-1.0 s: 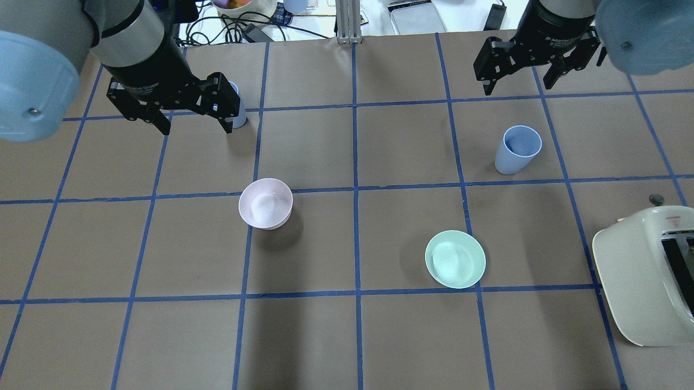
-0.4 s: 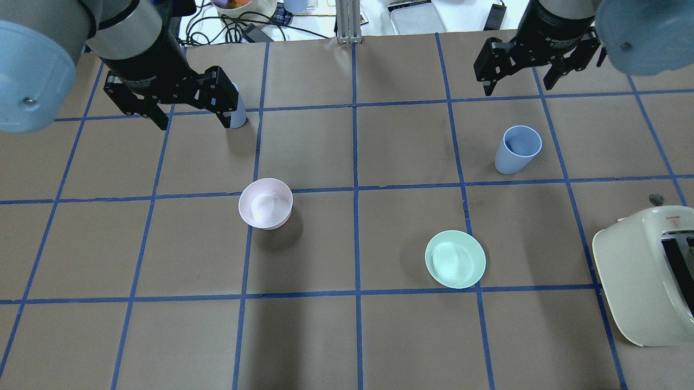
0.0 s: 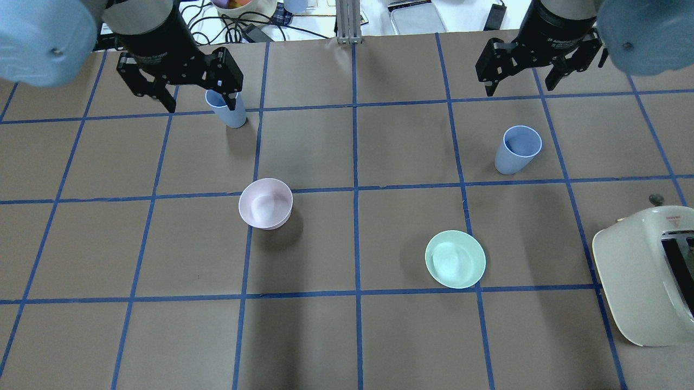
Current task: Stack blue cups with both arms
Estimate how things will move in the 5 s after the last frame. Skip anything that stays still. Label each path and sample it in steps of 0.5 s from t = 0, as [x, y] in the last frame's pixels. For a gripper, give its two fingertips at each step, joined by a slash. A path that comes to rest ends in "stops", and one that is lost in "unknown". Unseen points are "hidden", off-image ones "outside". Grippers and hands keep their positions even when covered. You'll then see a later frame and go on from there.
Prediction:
blue cup: [227, 104] [227, 104] [227, 104] [243, 100] [259, 96] [316, 112] [354, 130] [360, 131] stops
blue cup: [518, 149] [518, 149] [518, 149] [518, 149] [518, 149] [518, 149] [518, 149] [518, 149] [519, 136] [478, 122] [420, 109]
robot's left gripper: [182, 103]/[234, 100] [215, 80]/[256, 78] [221, 93]/[251, 90] [236, 96]/[240, 96] [269, 87]/[270, 87] [339, 102]/[341, 102] [363, 118]/[366, 118] [345, 122]/[376, 119] [318, 102]/[363, 98] [247, 111]/[298, 105] [199, 117]/[252, 112]
robot's right gripper: [490, 92]/[545, 87] [506, 94]/[559, 91] [534, 99]/[583, 98] [529, 115]/[571, 114] [519, 130]/[560, 129] [518, 137]/[556, 136] [519, 136]/[559, 135] [518, 150]/[551, 150] [533, 142]/[534, 142] [523, 103]/[525, 103] [444, 83]/[446, 83]

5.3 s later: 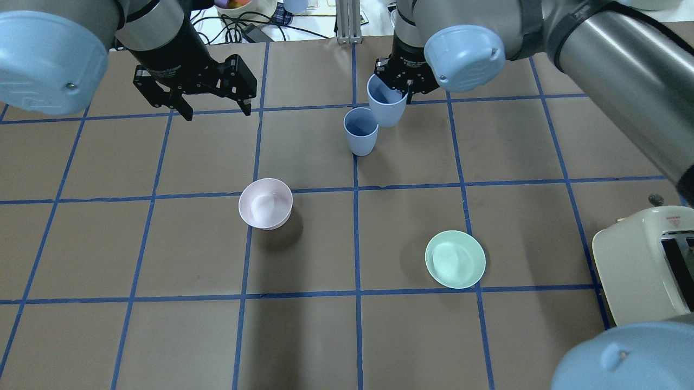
blue cup: [387, 101] [377, 102] [366, 102] [360, 106] [360, 110] [361, 116] stops
robot's left gripper: [193, 116]/[246, 111] [191, 115]/[244, 110] [189, 115]/[243, 110] [187, 115]/[241, 109] [187, 114]/[241, 109] [178, 119]/[233, 115] [174, 124]/[230, 120] stops
robot's right gripper: [409, 98]/[411, 98] [390, 96]/[392, 96] [381, 98]/[383, 98] [379, 104]/[381, 105] [378, 110]/[380, 110] [374, 98]/[393, 101] [446, 60]/[486, 60] [503, 85]/[558, 80] [504, 93]/[560, 87] [496, 80]/[552, 74] [494, 79]/[550, 74]

